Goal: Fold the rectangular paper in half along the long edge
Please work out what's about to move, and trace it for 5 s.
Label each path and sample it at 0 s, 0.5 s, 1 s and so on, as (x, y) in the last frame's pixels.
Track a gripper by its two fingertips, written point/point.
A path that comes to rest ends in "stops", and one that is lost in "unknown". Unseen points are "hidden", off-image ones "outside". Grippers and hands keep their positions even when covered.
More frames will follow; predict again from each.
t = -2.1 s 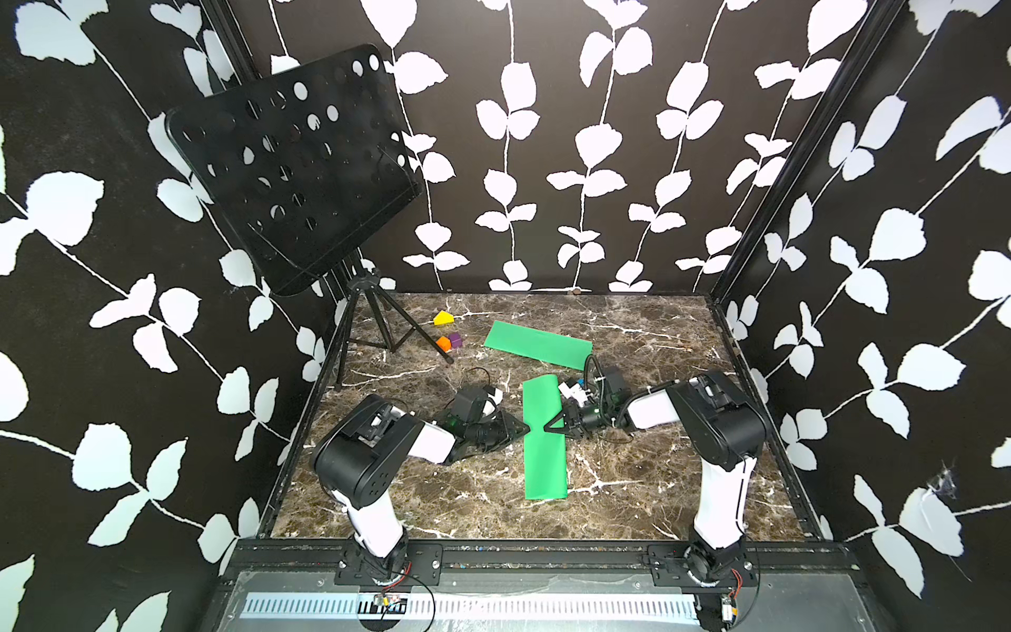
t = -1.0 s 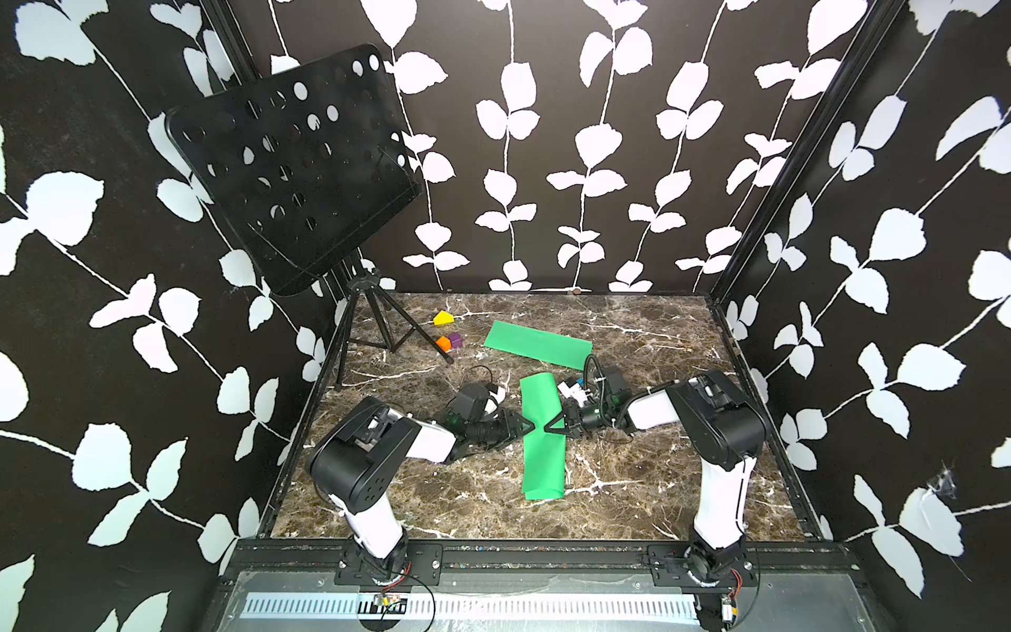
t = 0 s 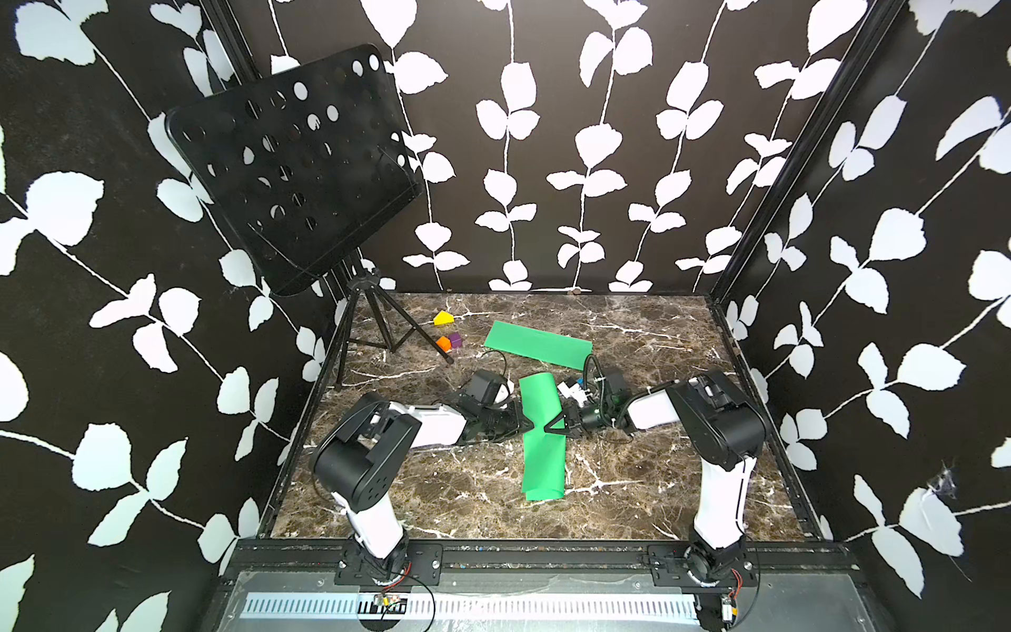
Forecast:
right gripper: (543, 430)/(543, 427) (544, 427)/(544, 424) (545, 425)/(545, 422) (545, 417)/(545, 414) (547, 406)/(547, 403) (545, 393)/(545, 390) (543, 379)/(543, 376) (545, 382)/(545, 379) (548, 393)/(548, 390) (552, 403)/(552, 400) (554, 412)/(554, 409)

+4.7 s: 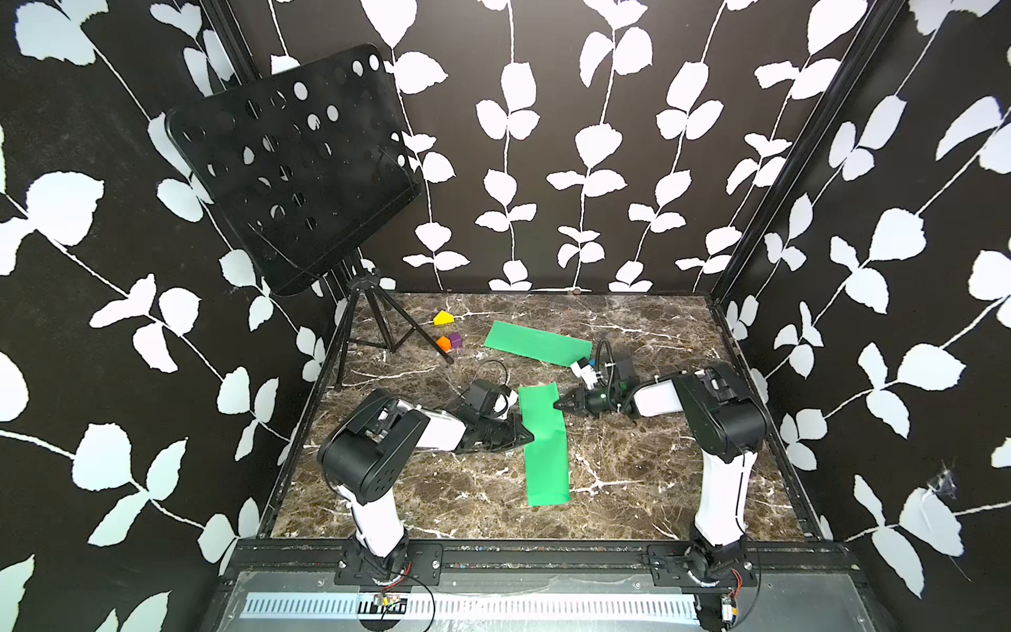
right gripper: (553, 408)/(553, 404) (555, 415)/(555, 412) (557, 424)/(557, 421) (558, 435)/(558, 432) (556, 439)/(556, 436) (554, 447)/(554, 443) (554, 457)/(554, 454) (552, 461)/(552, 458) (550, 468)/(550, 465) (548, 475)/(548, 471) (546, 479)/(546, 476)

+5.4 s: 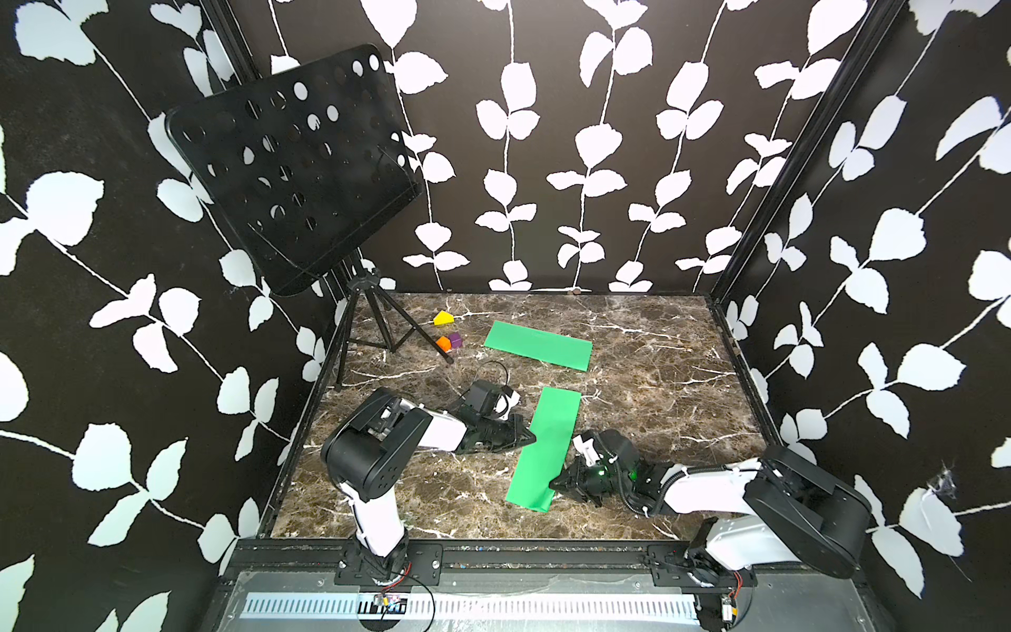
green paper: (545, 447) (545, 447) (545, 447) (545, 447) (545, 447) (547, 445) (552, 438) (554, 431) (555, 430) (562, 431) (577, 435)
left gripper: (537, 439)/(537, 436) (537, 439)/(537, 436) (537, 439)/(537, 436) (537, 439)/(537, 436) (537, 439)/(537, 436) (539, 437)/(539, 434) (543, 430)/(543, 427) (542, 420)/(542, 415) (529, 418)/(528, 411) (518, 433)/(517, 425) (554, 453)/(559, 443)
right gripper: (548, 487)/(548, 483) (547, 491)/(547, 488) (543, 497)/(543, 493) (540, 502)/(540, 499) (539, 506)/(539, 502) (550, 493)/(550, 489) (572, 462)/(572, 457) (567, 437)/(567, 432) (555, 402)/(554, 396) (561, 403)/(559, 398) (595, 419)/(593, 412)

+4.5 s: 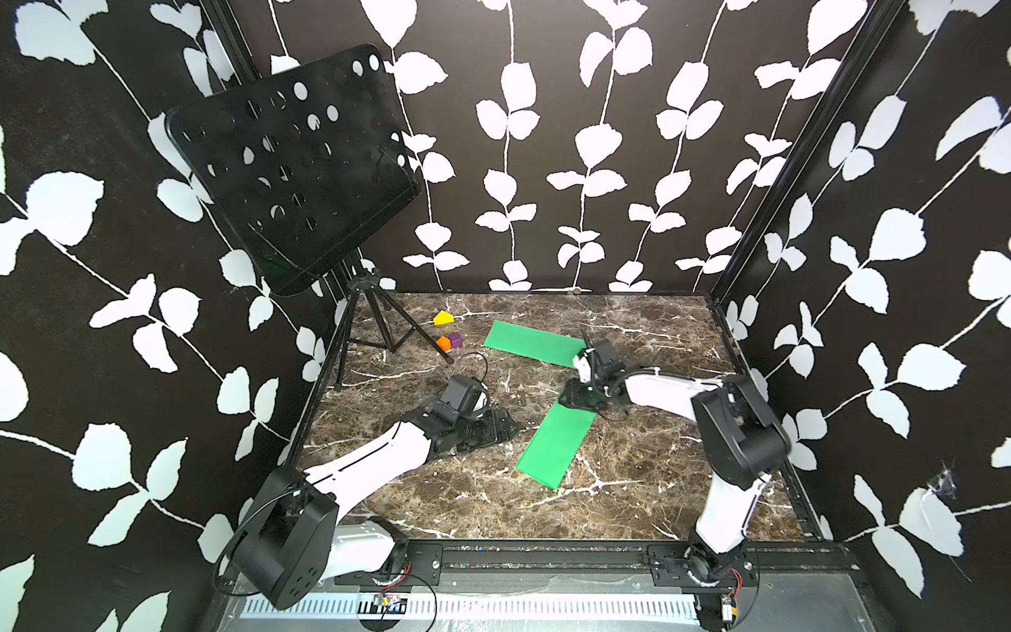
green paper: (562, 431) (577, 435) (584, 436) stops
left gripper: (518, 433)/(517, 425) (554, 453)/(559, 443) (570, 470)/(578, 459) (570, 477)/(578, 468) stops
right gripper: (561, 403)/(559, 398) (595, 419)/(593, 412) (605, 436)/(602, 429) (593, 451)/(592, 446) (594, 457)/(594, 452) (610, 453)/(611, 446) (616, 444)/(617, 438) (606, 448)/(606, 442) (612, 440)/(613, 433) (627, 428)/(628, 420) (639, 418)/(640, 410)

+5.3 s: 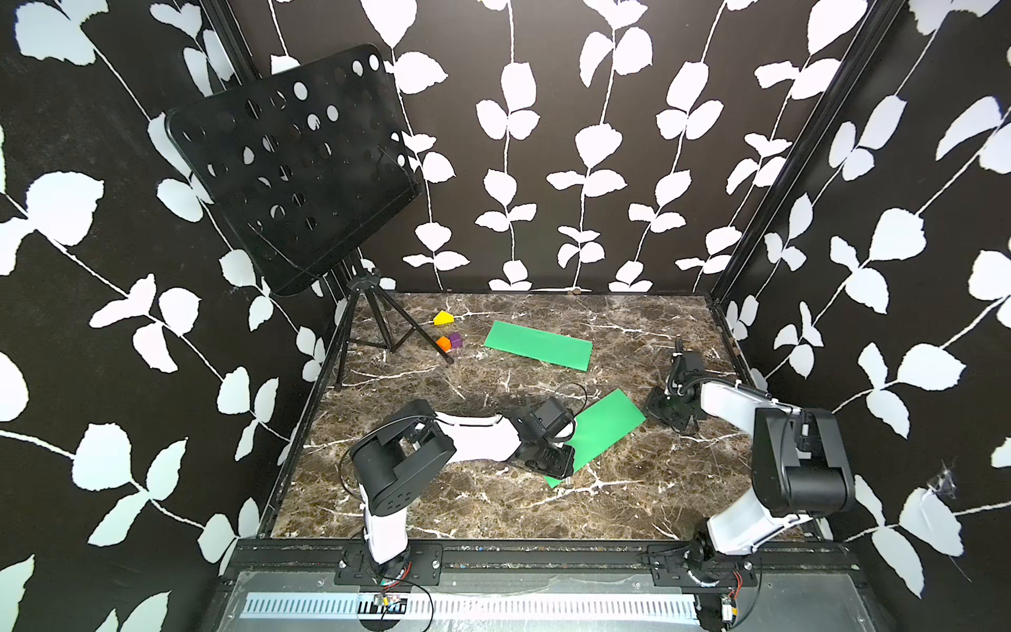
green paper: (589, 434) (588, 431) (582, 433) (579, 425) (577, 421) (575, 419) stops
left gripper: (562, 479)/(572, 469) (561, 476)/(570, 468) (550, 432)/(556, 416) (522, 439)/(524, 413) (522, 441)/(524, 416) (526, 441)/(529, 419) (534, 439)/(539, 423) (569, 438)/(573, 427) (565, 442)/(569, 434) (554, 437)/(559, 429) (576, 421)/(581, 414)
right gripper: (646, 411)/(648, 403) (648, 412)/(649, 403) (611, 457)/(614, 445) (553, 455)/(559, 443) (562, 441)/(564, 423) (581, 427)/(580, 401) (588, 428)/(584, 400) stops

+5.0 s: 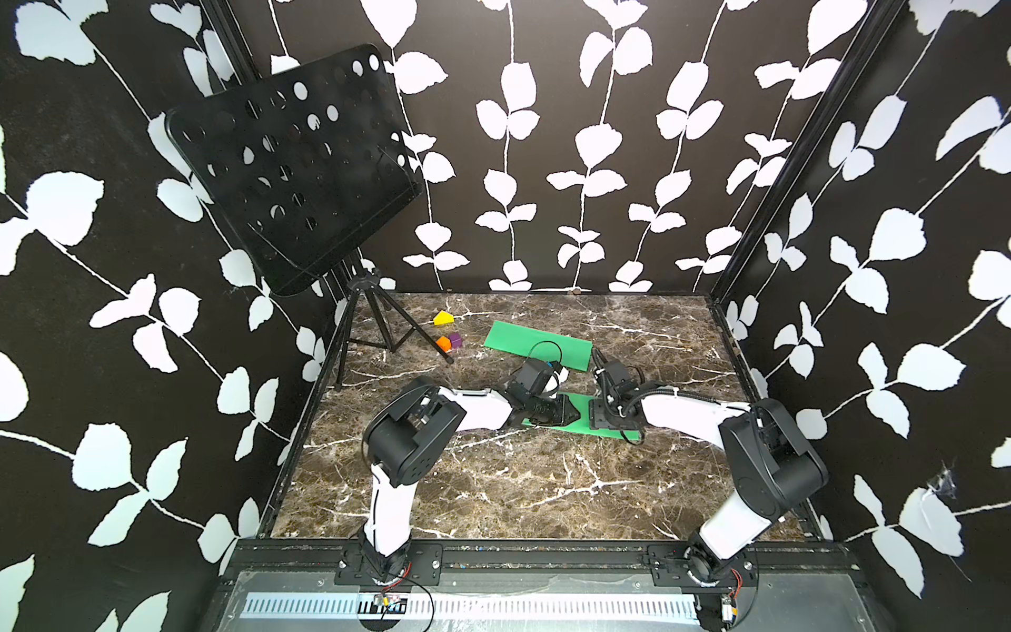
left gripper: (577, 420)/(581, 414) (569, 427)/(572, 420) (547, 425)/(551, 419) (531, 425)/(534, 418) (515, 427)/(518, 413) (500, 431)/(503, 407) (485, 434)/(488, 401) (443, 432)/(446, 404) (428, 424)/(431, 398) (430, 411)/(432, 388) (431, 403)/(433, 381)
right gripper: (591, 427)/(591, 400) (591, 427)/(591, 400) (591, 427)/(591, 400) (591, 427)/(591, 400) (585, 431)/(585, 404) (576, 439)/(574, 411) (567, 447)/(564, 419) (619, 425)/(616, 398) (643, 412)/(640, 387) (648, 407)/(646, 382) (651, 403)/(649, 379)

